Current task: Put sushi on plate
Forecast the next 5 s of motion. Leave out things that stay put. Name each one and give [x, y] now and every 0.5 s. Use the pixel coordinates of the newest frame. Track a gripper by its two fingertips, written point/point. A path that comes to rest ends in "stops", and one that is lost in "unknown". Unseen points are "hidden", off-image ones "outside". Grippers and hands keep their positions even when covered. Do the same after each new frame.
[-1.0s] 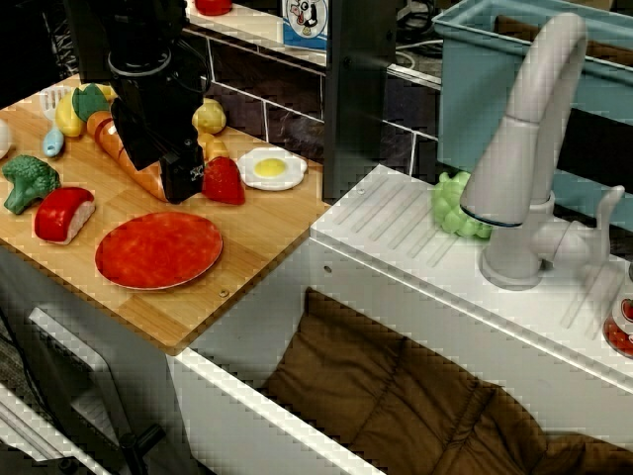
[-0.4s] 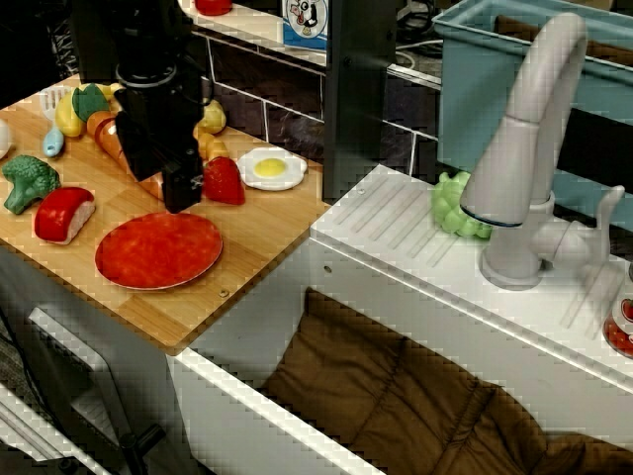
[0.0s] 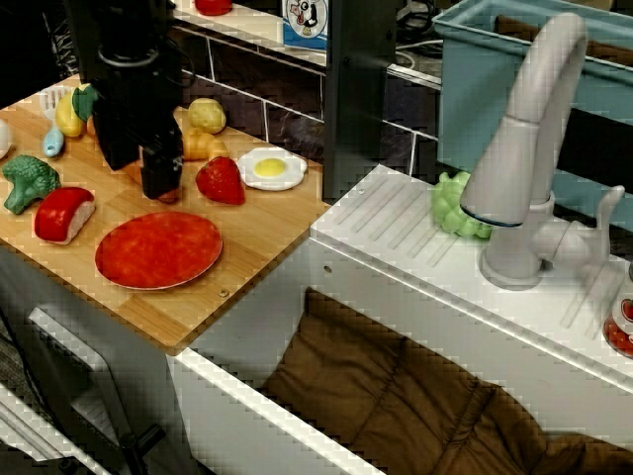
black robot gripper: [117, 167]/[156, 196] [85, 159]/[123, 185] [31, 142]/[69, 167] [34, 161]/[77, 184] [30, 162]/[74, 184] [26, 163]/[72, 184] [22, 164]/[69, 184] [33, 191]/[81, 206] [37, 199]/[84, 214] [32, 203]/[78, 221] [39, 205]/[76, 222]

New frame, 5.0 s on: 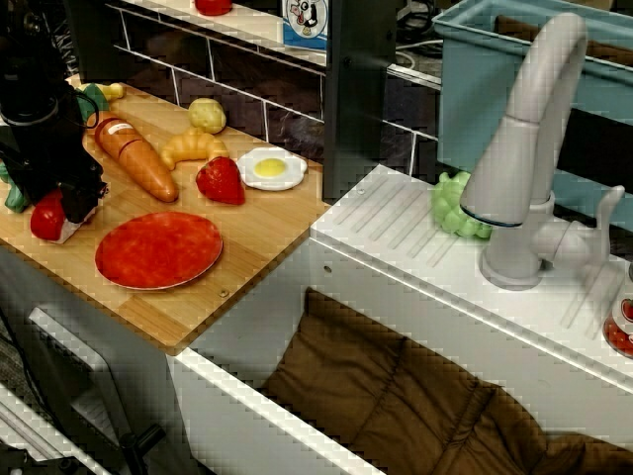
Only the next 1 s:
red and white sushi: [62, 214] [79, 201] [110, 172]
black robot gripper: [39, 205]/[76, 222] [54, 190]/[93, 207] [83, 159]/[125, 176]

